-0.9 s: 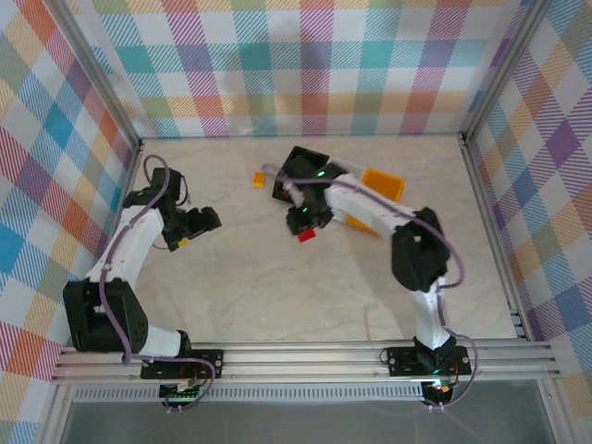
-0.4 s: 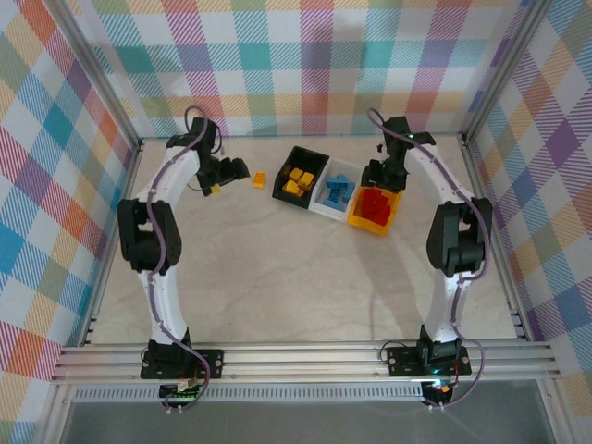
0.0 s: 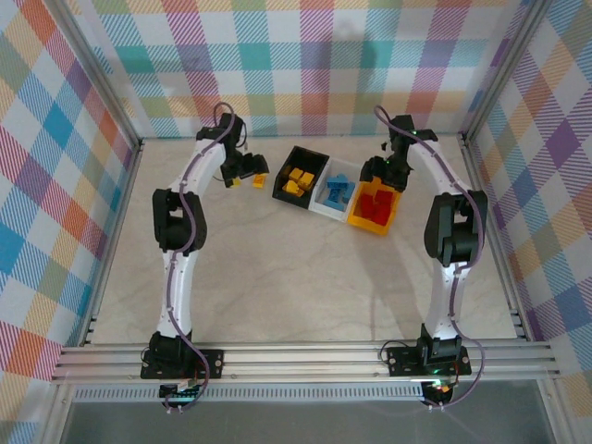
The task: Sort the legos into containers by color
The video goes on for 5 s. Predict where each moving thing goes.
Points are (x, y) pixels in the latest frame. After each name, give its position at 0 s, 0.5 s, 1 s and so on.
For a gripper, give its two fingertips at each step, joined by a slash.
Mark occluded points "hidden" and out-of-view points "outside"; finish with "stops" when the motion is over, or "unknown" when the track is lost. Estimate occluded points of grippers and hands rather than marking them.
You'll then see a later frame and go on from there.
yellow lego brick: (259, 179) (259, 179) (259, 179) (256, 181) (254, 182) (254, 193) (267, 190) (288, 174) (306, 166) (312, 167) (312, 167)
robot's left gripper: (241, 183)/(264, 175) (248, 184)/(269, 180) (249, 184)/(270, 182) (250, 184)/(264, 183) (251, 184)/(259, 183) (251, 199)/(260, 198) (264, 194)/(271, 191) (289, 163)/(296, 160) (303, 165)/(313, 158) (302, 165)/(315, 156) (298, 165)/(315, 155)
robot's right gripper: (365, 182)/(385, 188) (366, 174)/(386, 181) (360, 176)/(380, 186) (355, 175)/(374, 185) (351, 175)/(370, 184) (332, 189)/(352, 197) (322, 221)/(342, 229) (336, 216)/(357, 225) (354, 209)/(374, 220) stops

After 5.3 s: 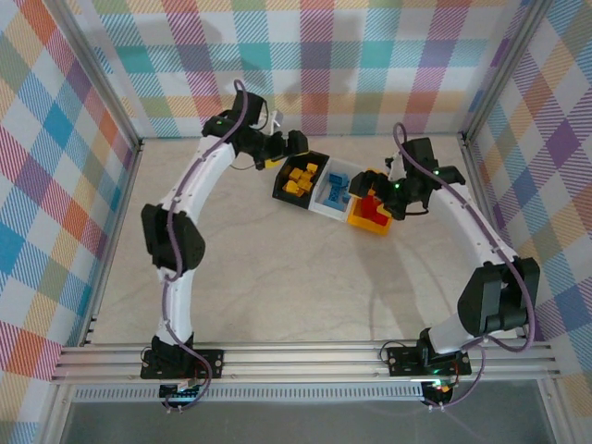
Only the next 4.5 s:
robot's left gripper: (281, 162)/(307, 152) (231, 178)/(263, 174) (186, 218)/(222, 219) (171, 232)/(208, 229) (172, 228)/(209, 225) (160, 229)/(196, 222) (181, 227)/(213, 223) (190, 220)/(221, 218) (183, 223)/(214, 218) (183, 222)/(214, 218)
robot's right gripper: (352, 193)/(377, 208) (377, 165)/(408, 174) (393, 195)/(430, 192) (386, 223)/(419, 217) (385, 221)/(415, 217) (385, 215)/(415, 211) (385, 214)/(415, 211) (388, 213)/(417, 211) (386, 217)/(414, 213) (387, 212)/(416, 209)

